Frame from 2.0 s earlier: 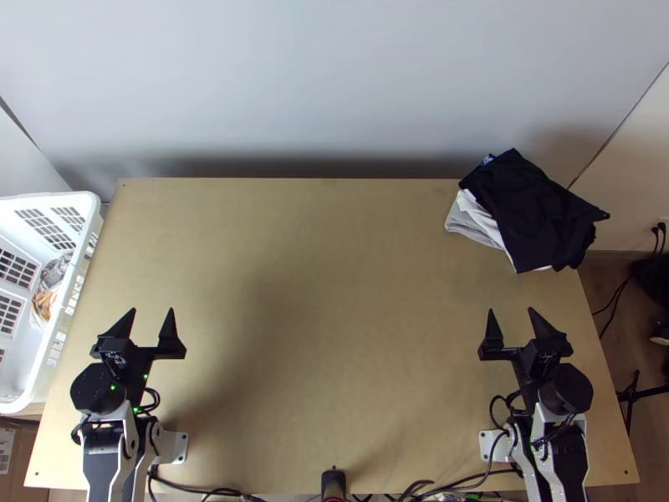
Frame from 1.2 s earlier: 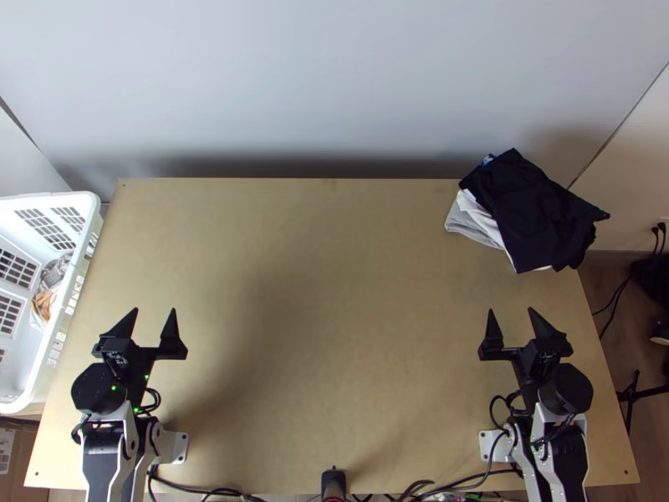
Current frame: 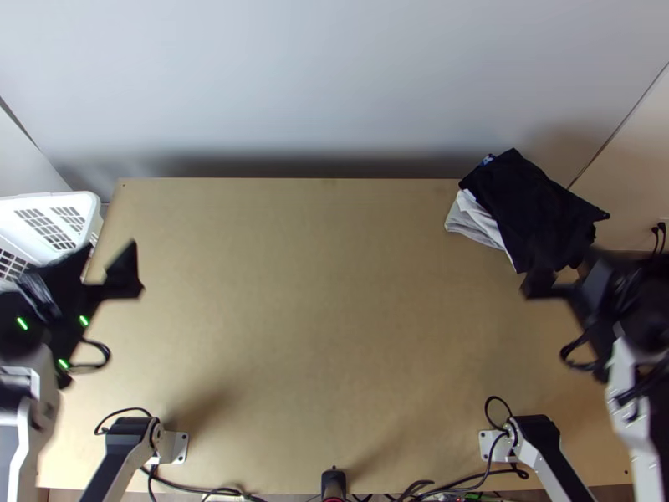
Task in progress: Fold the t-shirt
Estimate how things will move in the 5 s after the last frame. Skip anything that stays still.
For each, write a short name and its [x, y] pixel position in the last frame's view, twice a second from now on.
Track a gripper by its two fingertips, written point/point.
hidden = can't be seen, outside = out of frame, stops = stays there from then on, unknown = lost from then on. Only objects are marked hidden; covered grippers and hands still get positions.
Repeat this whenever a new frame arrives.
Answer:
white t-shirt with orange lettering: [49, 291] [49, 291] [49, 291] [49, 291] [49, 291] [49, 291] [47, 293] [36, 281] [49, 226] [149, 247] [171, 258]
robot's left gripper: [95, 242]/[140, 240] [25, 198]/[68, 176] outside/[3, 250] [9, 320]/[32, 292] [30, 318]/[51, 295] [54, 308]/[74, 289] [71, 317]/[74, 314] [29, 263]/[29, 262] outside [107, 173]/[109, 174] [65, 187]/[67, 187]
robot's right gripper: [524, 239]/[576, 236] [553, 196]/[614, 192] [535, 232]/[593, 225] [513, 255]/[566, 242] [498, 261]/[548, 240] [480, 244]/[528, 220] [476, 238]/[523, 214] [476, 238]/[523, 213] [477, 243]/[523, 218] stops

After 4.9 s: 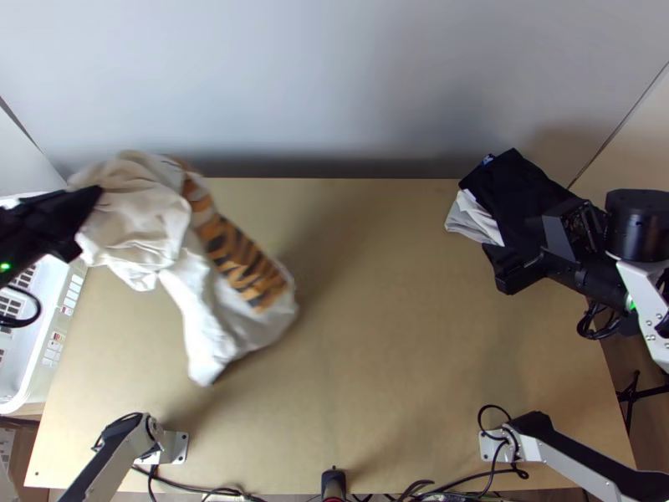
white t-shirt with orange lettering: [192, 257] [86, 261] [155, 287] [268, 301] [302, 305] stops
robot's left gripper: [95, 187]/[97, 188] outside [169, 237]/[171, 238] [337, 282]/[338, 283] [351, 247]/[374, 269] [204, 230]/[234, 242] [172, 269]/[204, 277] [172, 302]/[203, 310] [180, 320]/[206, 319] [188, 314]/[211, 315] [204, 312]/[211, 313]
robot's right gripper: [475, 246]/[522, 219] [468, 243]/[514, 217] [473, 239]/[520, 215] [464, 243]/[508, 219] [449, 239]/[491, 215] [443, 235]/[485, 211] [446, 238]/[488, 213] [441, 245]/[482, 221] [440, 250]/[481, 226] [436, 252]/[477, 227] [434, 255]/[474, 229]

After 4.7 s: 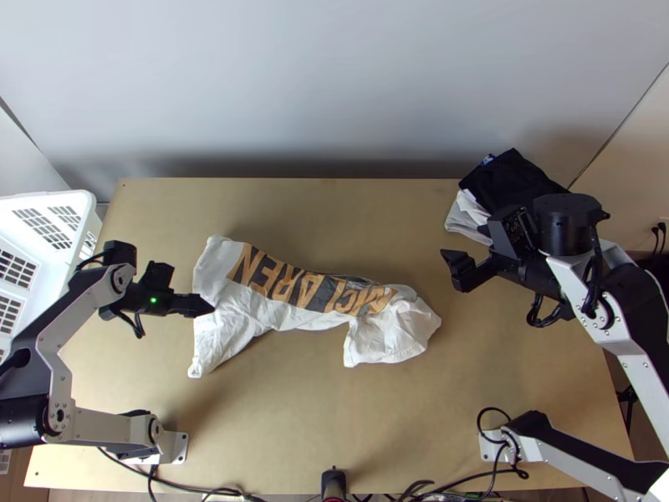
robot's left gripper: [192, 311]/[214, 313] [208, 311]/[208, 311] [208, 309]/[208, 309] [211, 307]/[211, 307] [211, 303]/[211, 303] [224, 297]/[224, 297] [224, 291]/[224, 291] [219, 288]/[219, 288] stops
robot's right gripper: [435, 253]/[475, 227] [433, 263]/[472, 236] [422, 357]/[447, 319] [420, 401]/[425, 353] [383, 388]/[379, 345] [356, 403]/[350, 360] [340, 389]/[335, 349] [352, 364]/[351, 325] [361, 362]/[361, 331] [348, 359]/[349, 338] [351, 348]/[351, 340]

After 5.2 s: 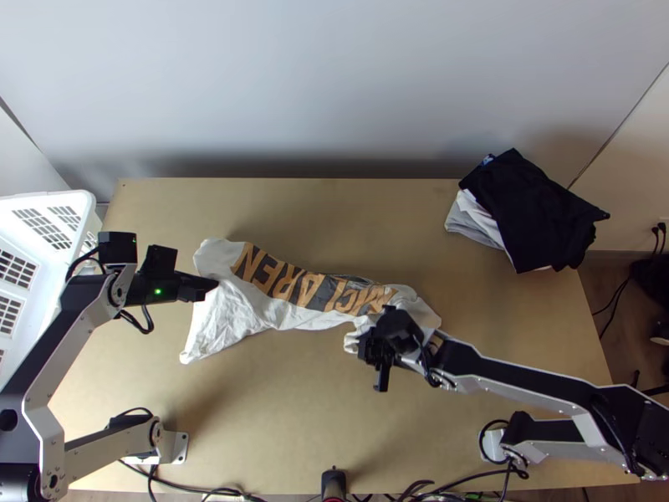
white t-shirt with orange lettering: [298, 301] [295, 296] [305, 286] [301, 273] [296, 257] [295, 253] [297, 272] [304, 317] [306, 339] [300, 332] [301, 326]
robot's left gripper: [217, 287]/[217, 287] [211, 281]/[211, 281] [191, 240]/[191, 240] [170, 202]/[170, 202] [123, 167]/[123, 167] [83, 151]/[83, 151] [43, 167]/[43, 167] outside [60, 257]/[60, 257] [118, 234]/[118, 234] [168, 224]/[168, 224]
robot's right gripper: [354, 342]/[354, 340] [383, 284]/[384, 283] [426, 254]/[427, 254] [456, 234]/[457, 233] [520, 185]/[522, 185] [572, 176]/[573, 175] [601, 198]/[602, 197] [636, 227]/[637, 226] [607, 275]/[608, 274] [540, 280]/[541, 279] [484, 258]/[485, 258]

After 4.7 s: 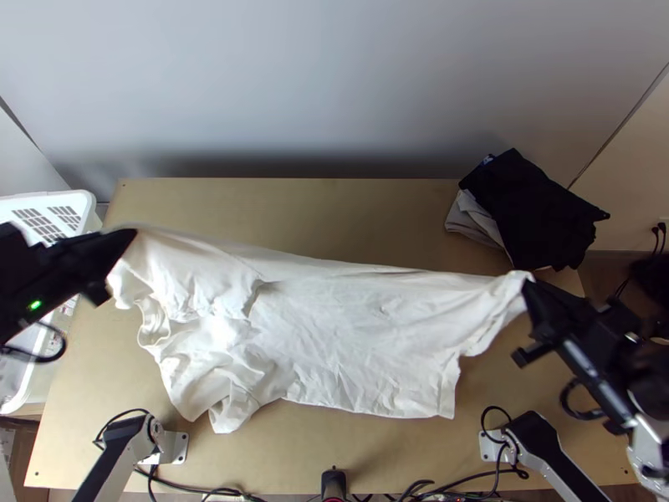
white t-shirt with orange lettering: [298, 327] [302, 324] [307, 321] [309, 316] [309, 309] [312, 302] [313, 299] stops
robot's left gripper: [138, 229]/[138, 229] [190, 221]/[190, 221] [219, 222]/[219, 222] [227, 216]/[227, 216] [231, 204]/[231, 204] [235, 198]/[235, 198] [234, 202]/[234, 202] [223, 200]/[234, 202] [208, 186]/[234, 190] [191, 174]/[220, 182] [183, 250]/[211, 273]
robot's right gripper: [517, 272]/[518, 272] [467, 250]/[468, 249] [448, 232]/[449, 232] [442, 211]/[443, 211] [440, 194]/[440, 194] [437, 191]/[438, 190] [439, 192]/[439, 191] [438, 189]/[442, 188] [437, 175]/[471, 171] [453, 186]/[491, 184] [417, 252]/[452, 243]

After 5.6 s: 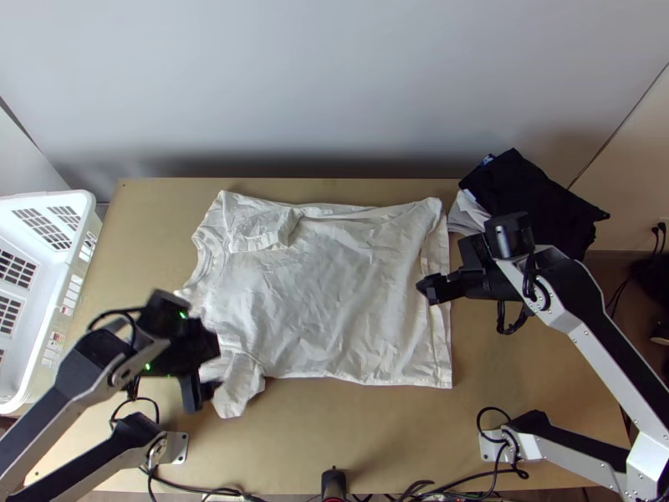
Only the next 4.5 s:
robot's left gripper: [215, 347]/[222, 388] [210, 377]/[204, 421] [223, 381]/[221, 417] [235, 400]/[235, 400] [229, 400]/[229, 400] [239, 379]/[233, 410] [215, 344]/[215, 384] [184, 356]/[189, 395] [198, 295]/[214, 318] [243, 240]/[260, 251]
robot's right gripper: [412, 288]/[446, 278] [413, 294]/[447, 285] [413, 290]/[447, 282] [413, 287]/[447, 279] [415, 287]/[449, 280] [416, 288]/[451, 279] [359, 341]/[384, 306] [340, 350]/[362, 314] [399, 253]/[431, 255] [434, 199]/[457, 219]

